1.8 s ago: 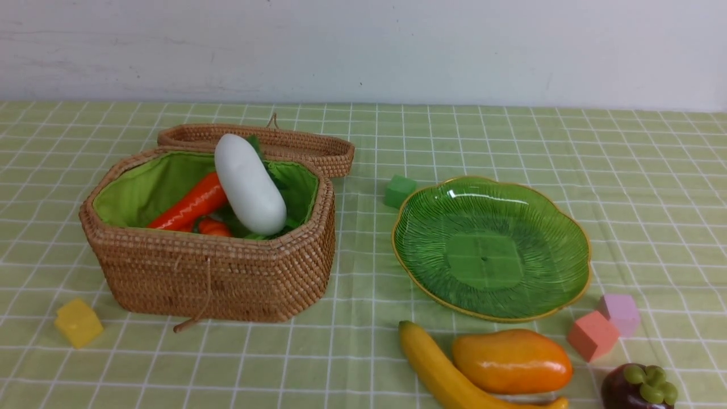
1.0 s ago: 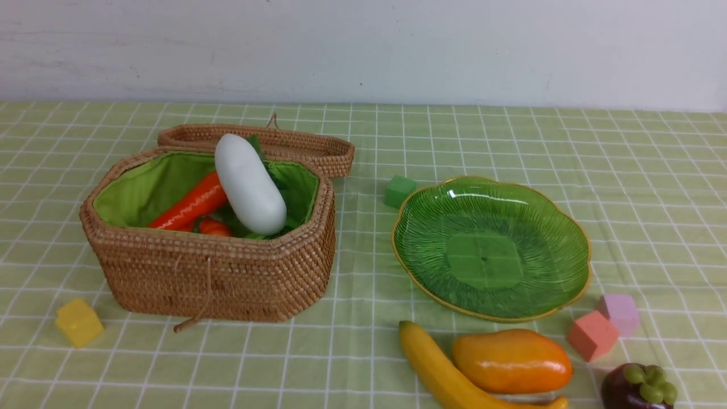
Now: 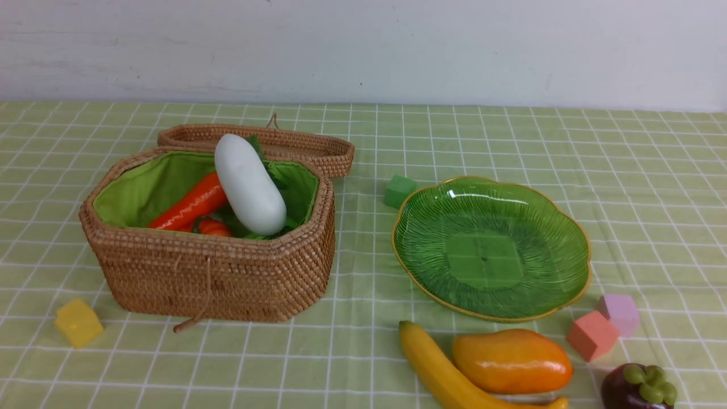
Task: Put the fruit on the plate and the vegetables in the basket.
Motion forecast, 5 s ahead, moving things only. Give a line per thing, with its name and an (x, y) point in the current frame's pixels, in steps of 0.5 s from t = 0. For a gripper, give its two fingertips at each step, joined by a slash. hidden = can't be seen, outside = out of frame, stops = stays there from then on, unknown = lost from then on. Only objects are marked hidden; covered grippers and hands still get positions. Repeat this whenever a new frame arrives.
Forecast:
dark purple mangosteen: (638, 391) (638, 391) (638, 391) (638, 391) (638, 391) (638, 391) (638, 391) (638, 391) (644, 391) (646, 382) (659, 318)
robot's right gripper: outside outside outside outside outside outside outside (634, 369)/(705, 404) (613, 388)/(672, 408) (608, 400)/outside (625, 324)/(683, 337)

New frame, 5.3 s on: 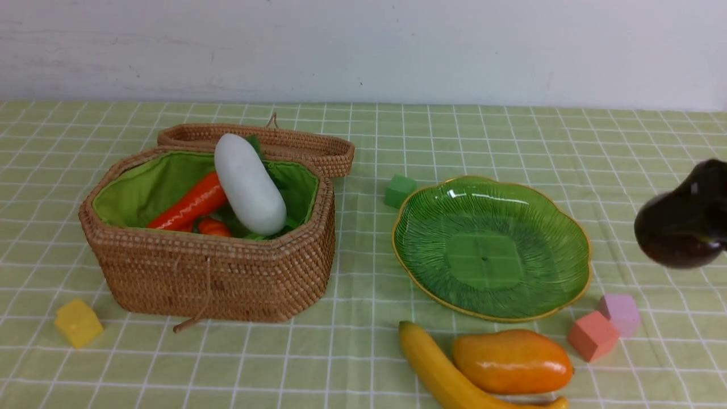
dark purple mangosteen: (676, 231) (652, 237) (594, 232) (537, 227) (505, 264) (478, 279) (486, 278) stops
yellow banana: (463, 382) (463, 382) (463, 382) (463, 382) (463, 382) (463, 382) (464, 382) (467, 372) (469, 306) (472, 240) (511, 228)
robot's right gripper: (648, 221)/(707, 233) (622, 231)/(679, 238) (564, 251)/(618, 252) (513, 224)/(562, 226) (481, 261)/(526, 265) (482, 247)/(534, 245) (408, 336)/(446, 301) (413, 375)/(436, 353) (393, 365)/(415, 348) (369, 231)/(394, 219) (477, 180)/(501, 178)

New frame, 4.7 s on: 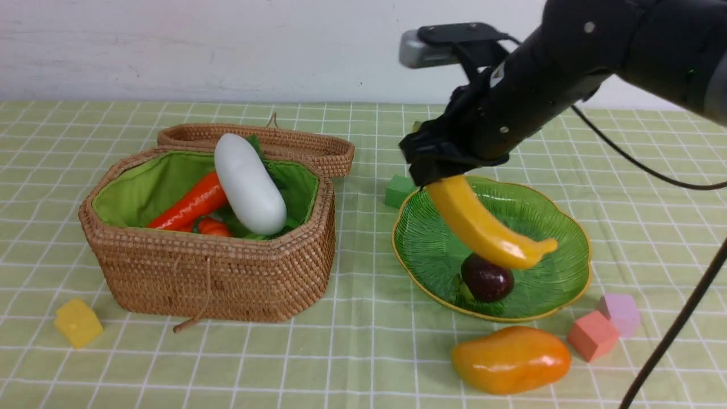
yellow banana: (473, 214) (537, 237) (527, 241) (510, 245) (503, 247) stops
orange mango: (512, 361) (512, 361) (512, 361) (512, 361) (512, 363) (520, 368) (520, 356) (456, 260) (432, 213) (431, 236) (434, 240)
robot's right gripper: (417, 176)/(442, 169) (493, 201)/(516, 201) (475, 204)/(503, 207) (491, 153)/(540, 158) (501, 341)/(535, 302) (519, 404)/(487, 346) outside/(489, 372) (400, 219)/(419, 182) (389, 222)/(416, 203) (406, 218)/(442, 196) (597, 139)/(615, 131)

